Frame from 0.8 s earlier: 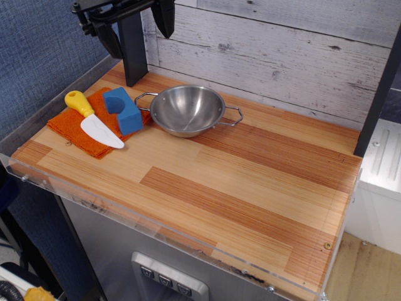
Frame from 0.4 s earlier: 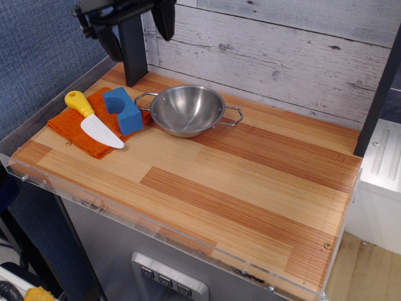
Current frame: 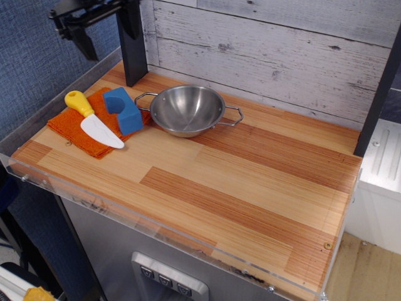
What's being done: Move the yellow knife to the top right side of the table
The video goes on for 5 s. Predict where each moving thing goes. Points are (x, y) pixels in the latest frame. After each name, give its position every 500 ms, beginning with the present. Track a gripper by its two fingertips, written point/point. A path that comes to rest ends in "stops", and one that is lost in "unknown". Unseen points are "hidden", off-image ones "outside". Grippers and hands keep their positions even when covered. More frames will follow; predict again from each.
toy knife with yellow handle and white blade: (93, 120) (93, 120) (93, 120) (93, 120) (90, 122) (86, 125) (83, 121) (112, 67) (169, 45) (237, 84) (284, 134)
black robot gripper: (93, 60)/(134, 39) (69, 76)/(109, 57) (54, 94)/(94, 78) (53, 117)/(94, 102) (58, 119)/(89, 109) (61, 120)/(85, 112) (60, 114)/(83, 106) (85, 57)/(112, 48) (140, 33)/(169, 21) (209, 70)/(238, 60) (258, 117)/(287, 110)

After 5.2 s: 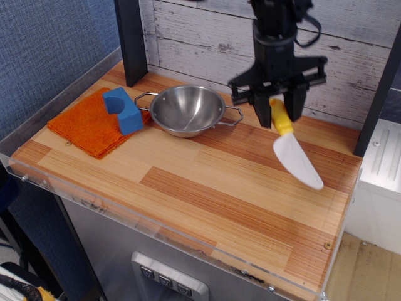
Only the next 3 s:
toy knife with yellow handle and white blade: (291, 144) (293, 158) (287, 162) (282, 160) stops
black robot gripper: (266, 127)/(294, 121) (268, 142)/(295, 137) (264, 147)/(290, 142) (247, 141)/(286, 130) (242, 114)/(283, 98) (211, 59)/(253, 43) (177, 10)/(220, 0)

